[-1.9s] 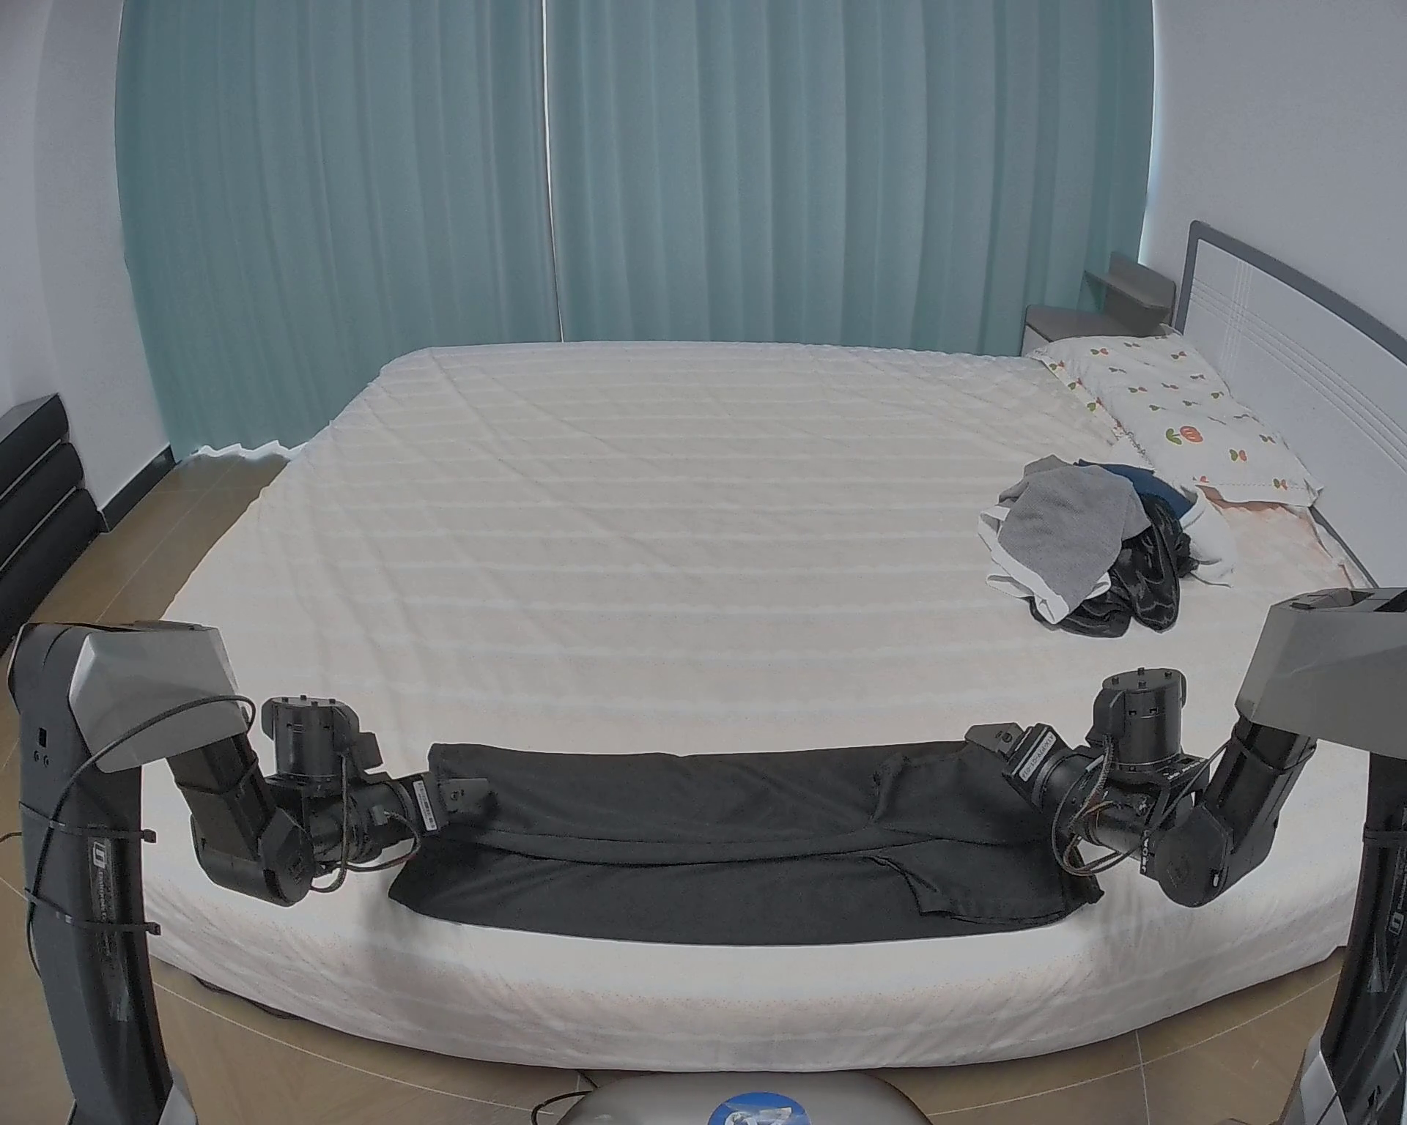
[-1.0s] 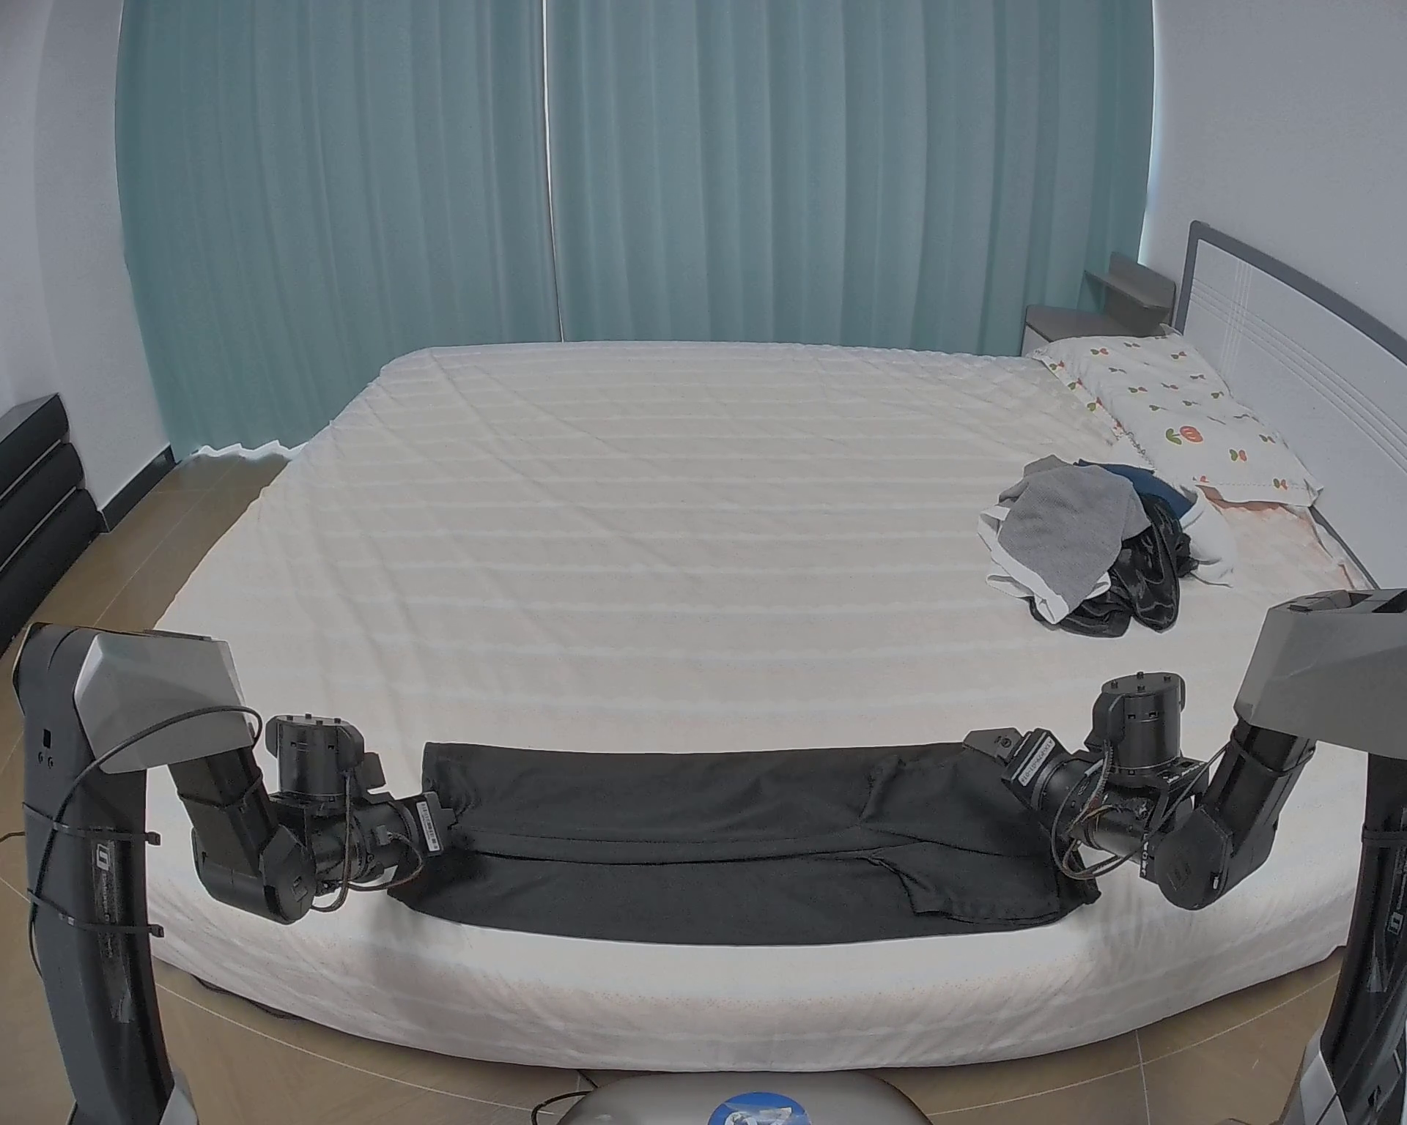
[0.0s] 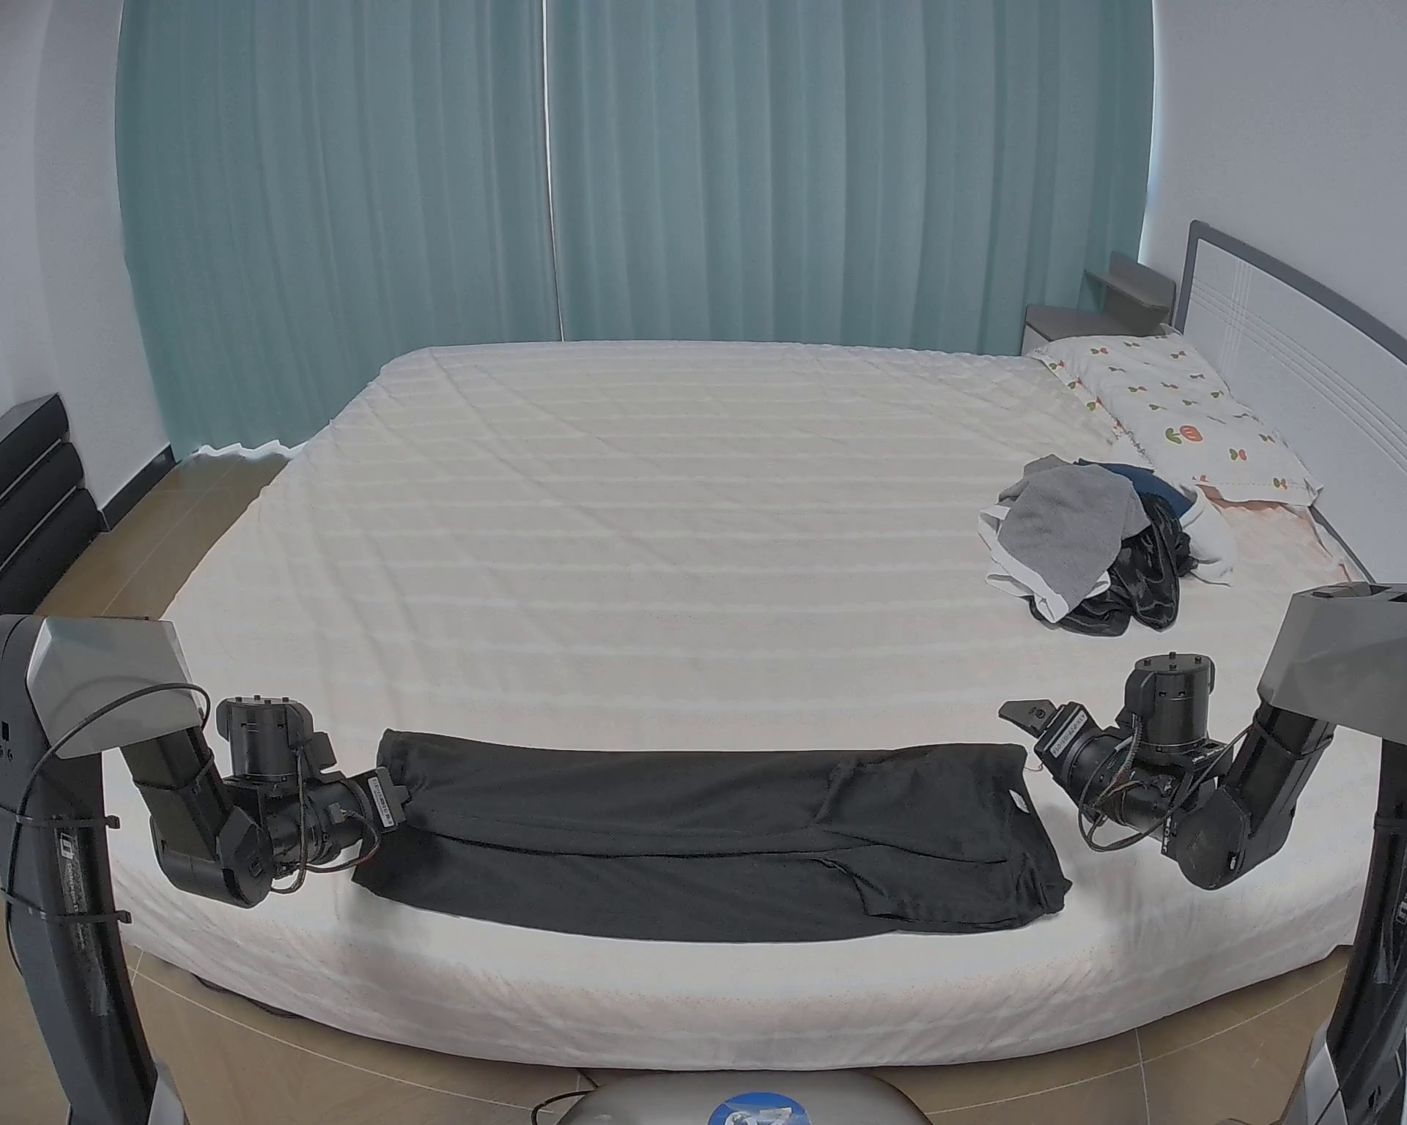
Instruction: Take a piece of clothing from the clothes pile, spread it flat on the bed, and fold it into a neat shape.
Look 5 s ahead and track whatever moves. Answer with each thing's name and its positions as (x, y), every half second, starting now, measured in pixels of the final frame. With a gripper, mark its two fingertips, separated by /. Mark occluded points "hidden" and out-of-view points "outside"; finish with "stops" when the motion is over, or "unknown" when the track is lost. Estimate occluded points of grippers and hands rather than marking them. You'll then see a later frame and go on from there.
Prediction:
black garment: (712, 841) (708, 806) (695, 806) (648, 806) (598, 811) (572, 817) (563, 824) (553, 830) (550, 833) (589, 833) (686, 833)
robot's left gripper: (396, 793)/(402, 791) (406, 771)/(412, 768) (424, 754)/(431, 751) (472, 728)/(480, 726) (564, 713)/(573, 711) (616, 723)/(626, 721) (585, 754)/(690, 727) (515, 780)/(610, 731) (494, 797)/(571, 726) (452, 790)/(514, 712) (441, 790)/(500, 710)
robot's right gripper: (1009, 703)/(1059, 767) (1011, 698)/(1060, 763) (1013, 698)/(1062, 763) (1010, 703)/(1059, 767) (1006, 708)/(1056, 772) (1002, 714)/(1052, 777) (994, 723)/(1045, 786) (986, 732)/(1039, 793) stops

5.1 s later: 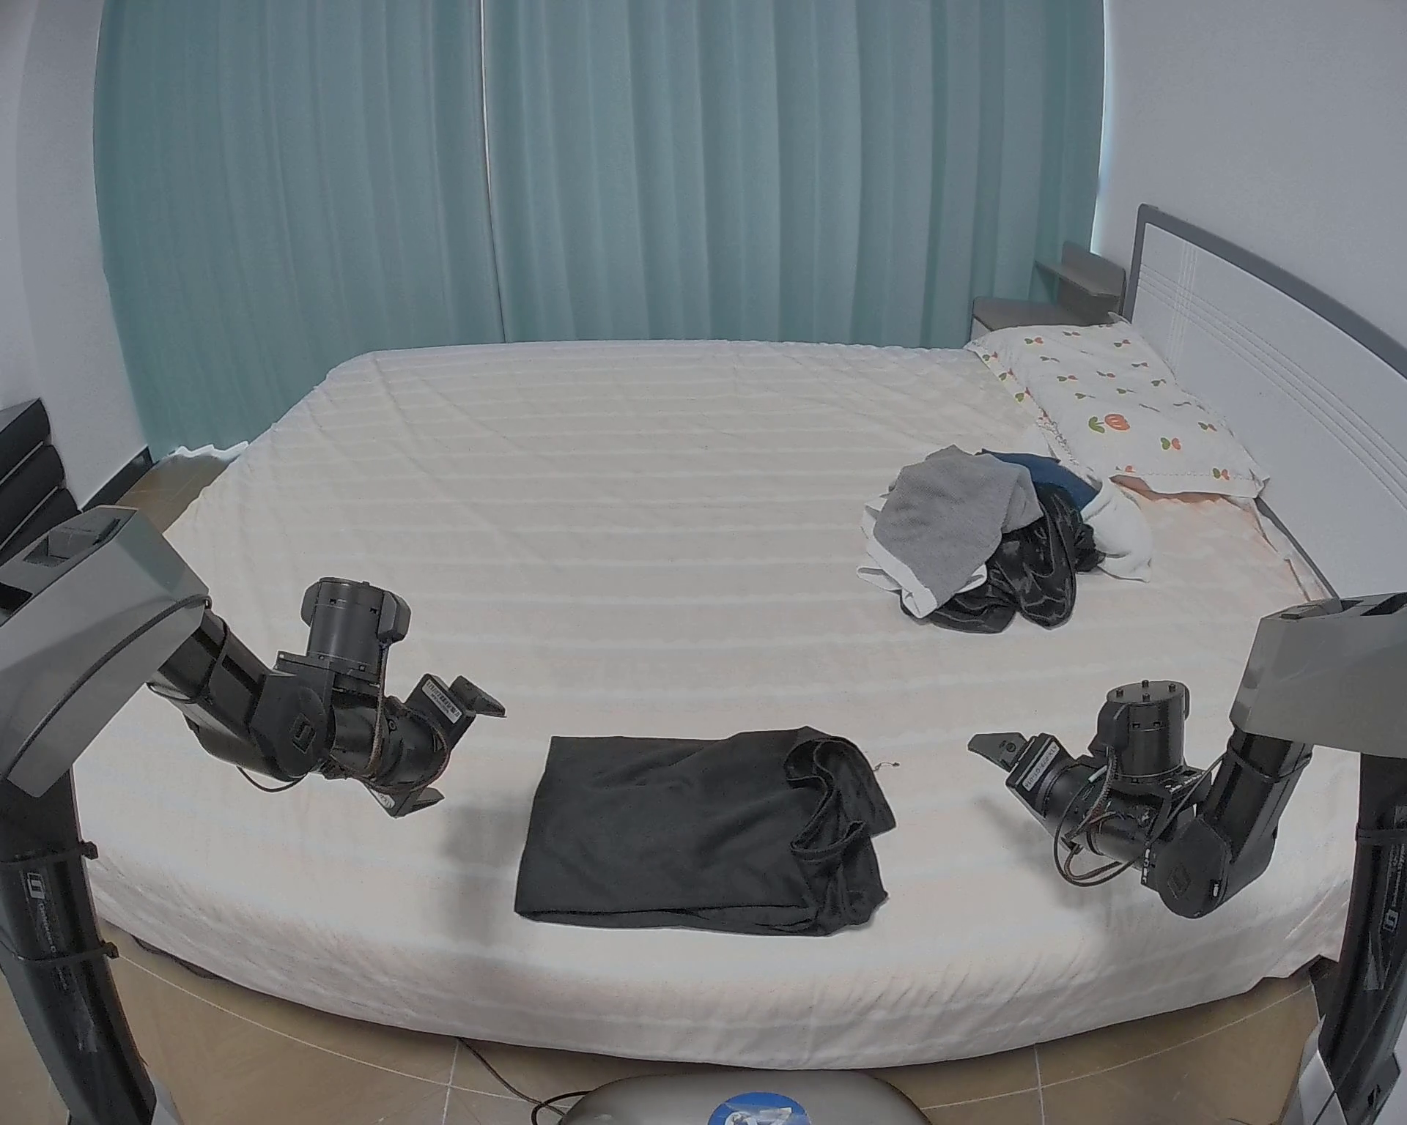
black garment: (706, 833) (800, 831) (818, 866) (822, 872) (822, 870) (827, 868) (827, 864) (827, 859) (822, 838) stops
robot's left gripper: (441, 791)/(501, 711) (445, 796)/(505, 718) (449, 804)/(509, 727) (452, 813)/(513, 737) (452, 818)/(514, 744) (452, 823)/(514, 749) (452, 823)/(513, 749) (461, 832)/(524, 759) stops
robot's right gripper: (978, 736)/(1032, 795) (959, 738)/(1019, 792) (915, 739)/(984, 781) (901, 756)/(960, 785) (959, 774)/(963, 776) (993, 770)/(997, 773) (986, 750)/(1047, 799) (976, 815)/(1038, 844) (955, 836)/(1018, 861) (997, 864)/(1000, 865) (1007, 888)/(1011, 889)

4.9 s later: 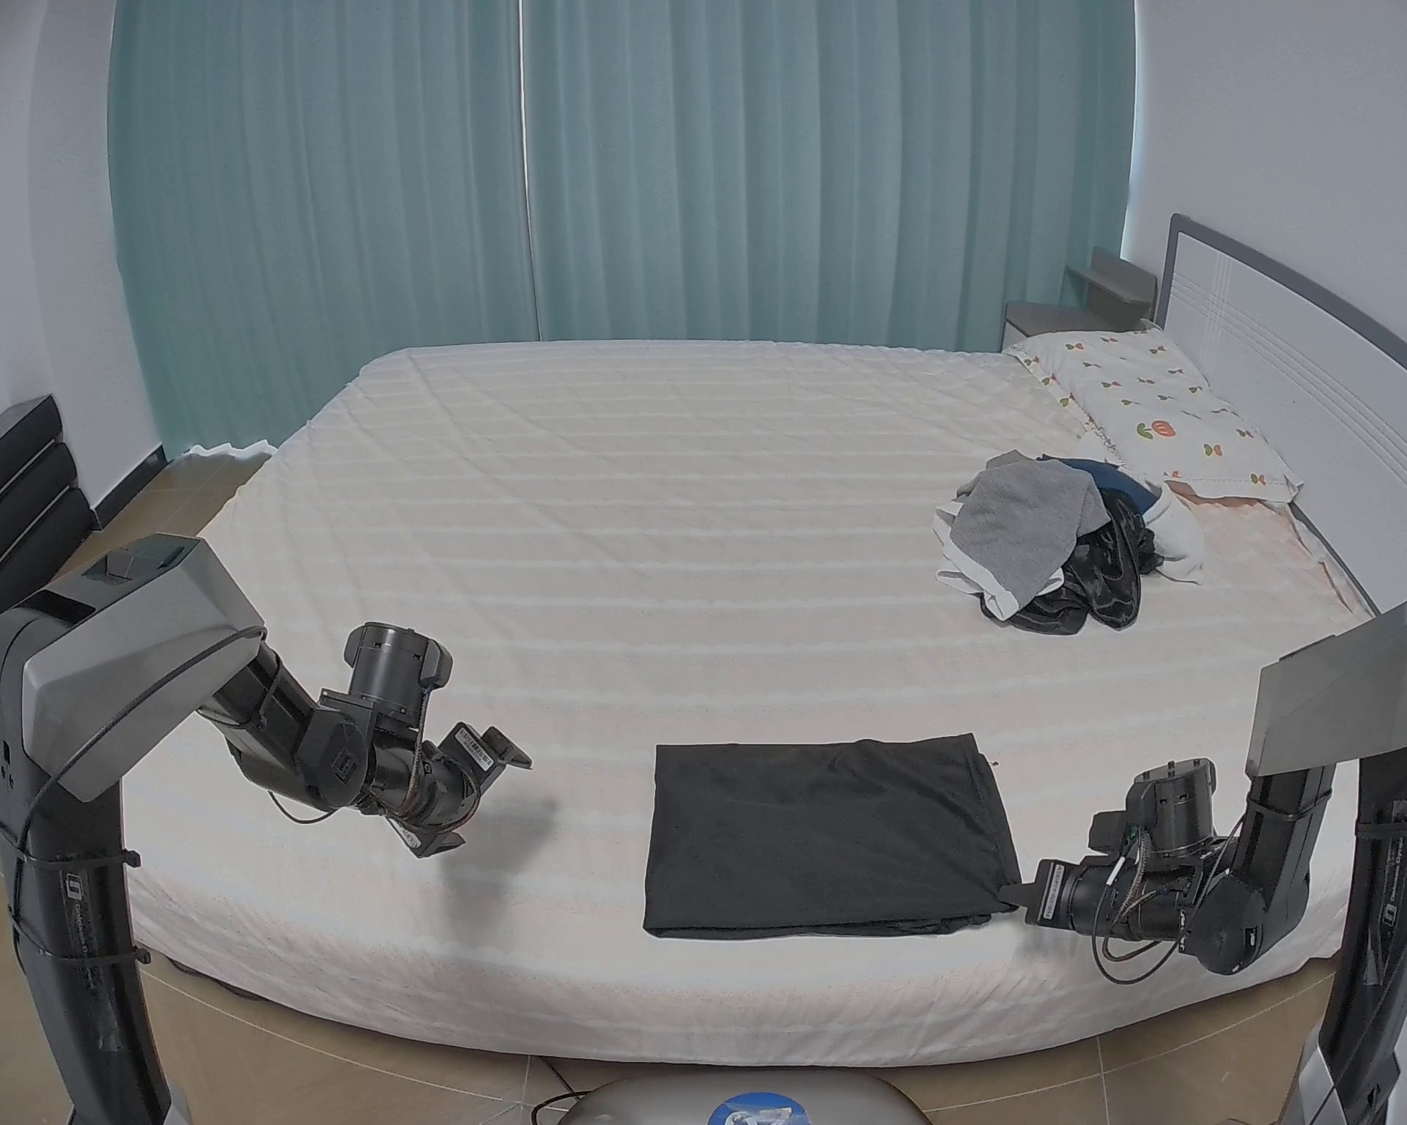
black garment: (831, 839) (831, 839) (833, 867) (835, 878) (835, 879) (835, 879) (835, 876) (834, 865) (832, 853) (802, 847) (720, 853)
robot's left gripper: (463, 835)/(527, 763) (461, 835)/(525, 762) (459, 833)/(523, 761) (463, 840)/(529, 771) (463, 841)/(529, 772) (463, 842)/(529, 773) (463, 842)/(529, 773) (464, 844)/(532, 776) (468, 838)/(535, 769) (487, 827)/(555, 758) (491, 821)/(566, 763)
robot's right gripper: (1006, 888)/(1010, 888) (990, 874)/(1028, 881) (974, 770)/(1032, 804) (958, 760)/(1005, 792) (988, 764)/(991, 766) (998, 765)/(1001, 767) (998, 770)/(1008, 778) (1003, 733)/(1050, 784) stops

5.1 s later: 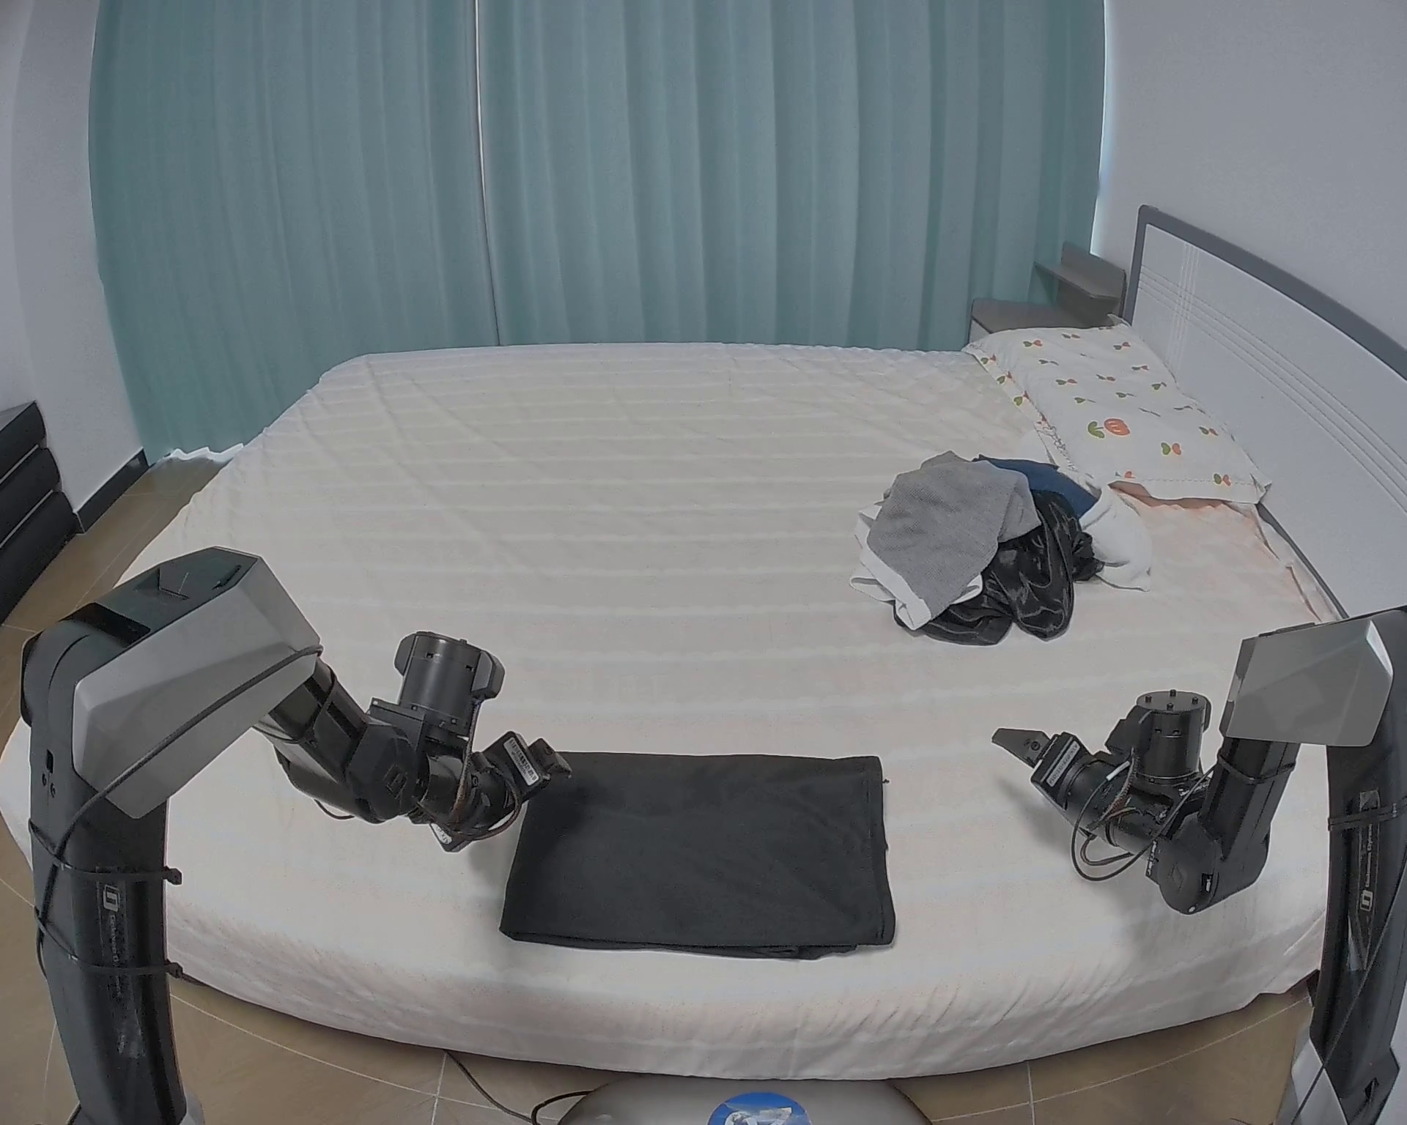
robot's left gripper: (489, 825)/(565, 769) (493, 834)/(574, 798) (498, 848)/(580, 813) (507, 851)/(587, 817) (541, 840)/(548, 837) (531, 833)/(538, 830) (529, 829)/(536, 825) (523, 827)/(530, 824) (515, 834)/(522, 831) (511, 842)/(518, 838) (504, 856)/(531, 844)

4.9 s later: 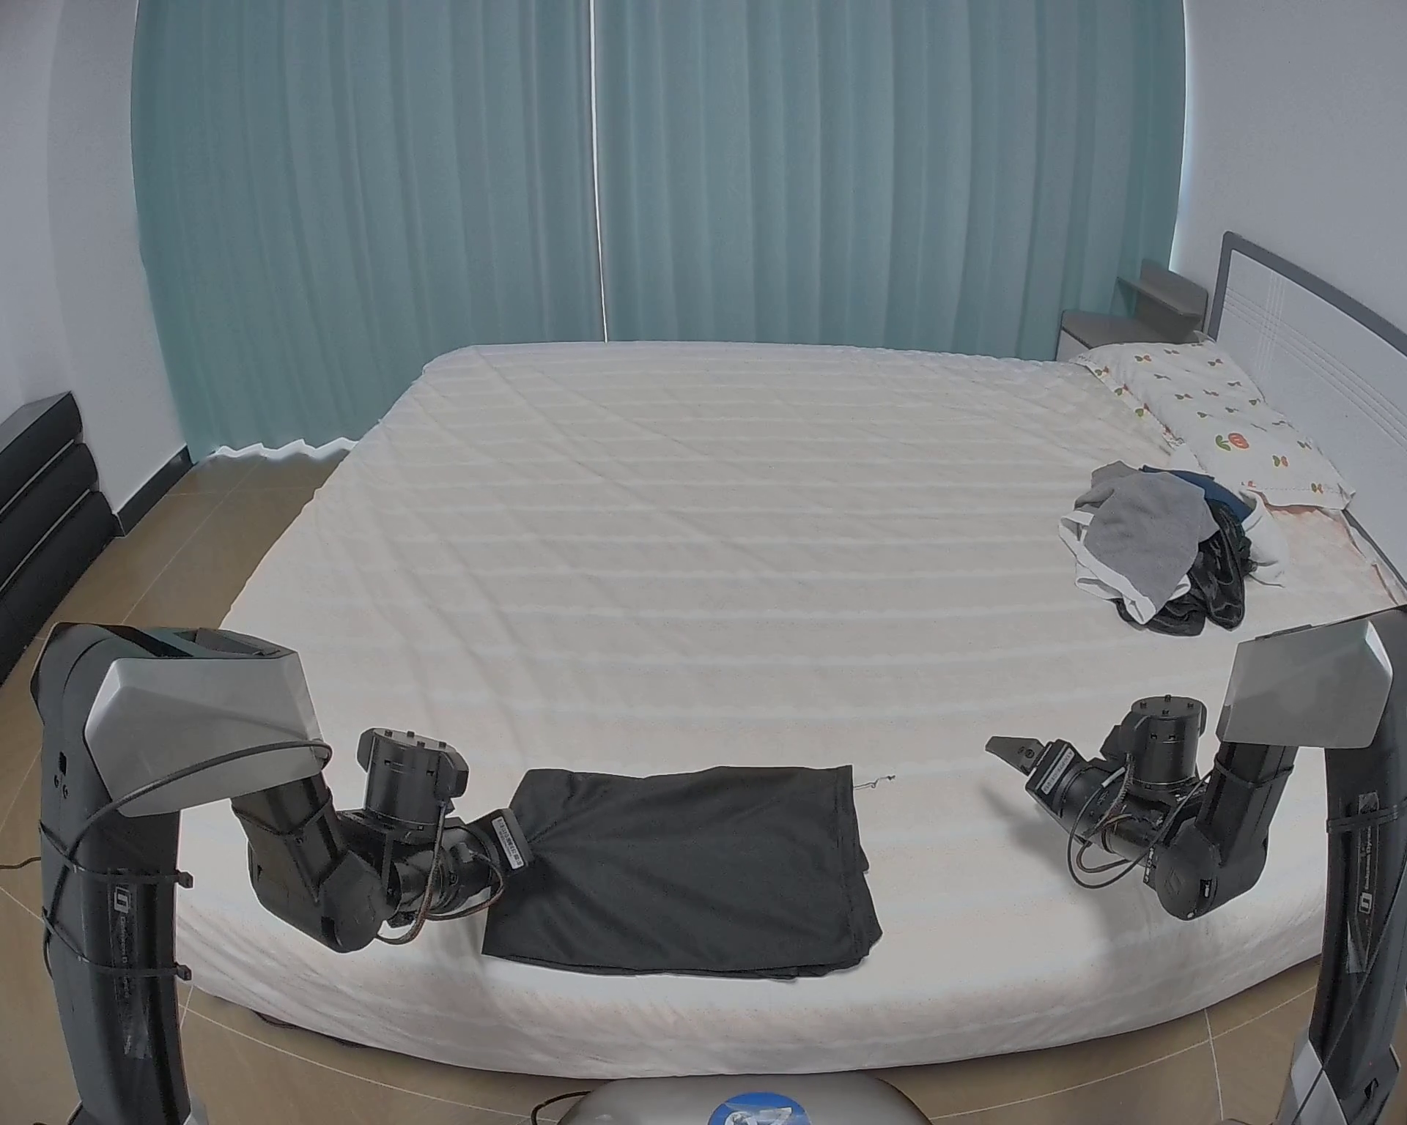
robot's left gripper: (512, 848)/(522, 843) (493, 815)/(569, 769) (504, 799)/(577, 750) (484, 795)/(554, 743) (376, 686)/(439, 616) (257, 620)/(331, 552) (96, 660)/(171, 618) outside/(68, 852) (7, 907)/(93, 930) (65, 932)/(166, 990) (75, 939)/(177, 1000)
robot's right gripper: (998, 736)/(1047, 787) (996, 738)/(1045, 789) (991, 741)/(1040, 791) (997, 725)/(1047, 777) (1054, 622)/(1103, 684) (1197, 571)/(1248, 633) (1369, 743)/(1402, 749) (1363, 929)/outside (1347, 920)/outside (1312, 956)/(1389, 904) (1317, 951)/(1393, 899)

